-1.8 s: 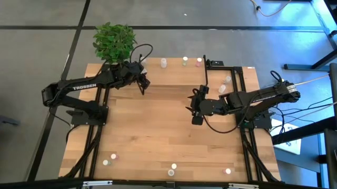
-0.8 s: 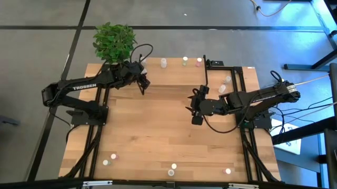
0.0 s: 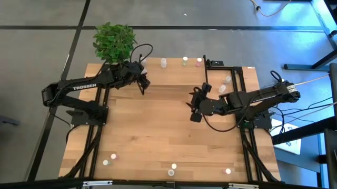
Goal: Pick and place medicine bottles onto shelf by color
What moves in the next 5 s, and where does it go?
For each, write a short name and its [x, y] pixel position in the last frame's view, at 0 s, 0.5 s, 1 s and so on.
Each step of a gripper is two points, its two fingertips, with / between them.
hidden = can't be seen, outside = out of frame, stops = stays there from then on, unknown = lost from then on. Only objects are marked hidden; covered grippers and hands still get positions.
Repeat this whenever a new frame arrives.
robot's left gripper: [143, 69]/[147, 73] [143, 69]/[147, 73] [143, 69]/[147, 73] [143, 69]/[147, 73] [141, 67]/[147, 72] [142, 70]/[147, 75] [144, 84]/[147, 91] [145, 81]/[147, 85] [145, 77]/[147, 81] [145, 75]/[147, 78] [150, 87]/[152, 91]

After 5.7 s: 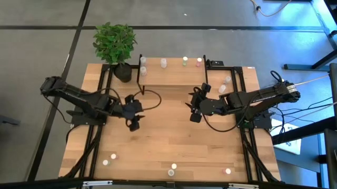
robot's right gripper: [186, 103]/[189, 94] [183, 107]/[186, 98] [188, 108]/[191, 100] [211, 96]/[218, 91] [223, 92]/[231, 89] [221, 89]/[229, 87] [220, 88]/[227, 87] stops

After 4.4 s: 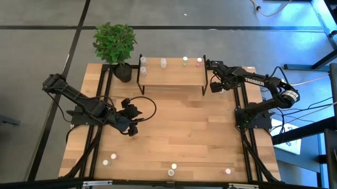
white medicine bottle: [222, 89] [222, 90] [223, 90] [223, 91] hidden hidden hidden [183, 111] [170, 116] stops
robot's right gripper: [220, 89]/[227, 88] [219, 89]/[225, 88] [220, 89]/[225, 88] [220, 94]/[225, 92] [217, 103]/[222, 100] [210, 112]/[214, 109] [195, 111]/[198, 107] [180, 114]/[181, 109] [171, 120]/[171, 114] stops

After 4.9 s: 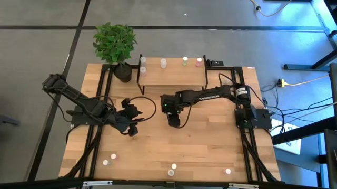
robot's left gripper: [143, 114]/[144, 118] [143, 114]/[144, 118] [143, 114]/[144, 118] [143, 114]/[144, 118] [143, 114]/[144, 118] [143, 114]/[144, 118] [148, 115]/[149, 120] [159, 113]/[160, 118] [165, 113]/[166, 117] stops
robot's right gripper: [170, 118]/[170, 113] [170, 119]/[170, 113] [171, 120]/[171, 112] [172, 120]/[172, 112] [173, 116]/[174, 107] [180, 111]/[181, 101] [187, 106]/[188, 96] [188, 109]/[189, 100] stops

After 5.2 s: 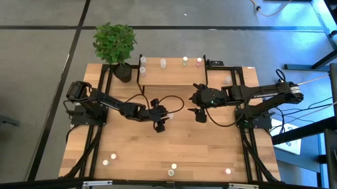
white medicine bottle: [171, 115] [171, 115] [171, 115] [171, 115] [171, 115] [171, 115] [171, 115] [171, 115] [170, 114] [170, 114] [169, 109]

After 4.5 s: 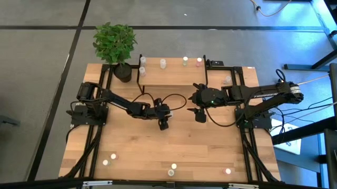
white medicine bottle: [170, 114] [169, 109] [168, 103] [164, 86] [161, 77] [161, 74] stops
robot's left gripper: [170, 112]/[171, 115] [171, 111]/[172, 115] [169, 103]/[170, 107] [163, 82]/[165, 86] [159, 73]/[162, 76] [160, 72]/[162, 75] [161, 74]/[163, 77] [160, 72]/[163, 75] stops
robot's right gripper: [187, 109]/[188, 100] [187, 109]/[188, 100] [187, 109]/[188, 100] [185, 108]/[187, 98] [187, 94]/[191, 85] [187, 94]/[191, 85] [186, 97]/[190, 88] stops

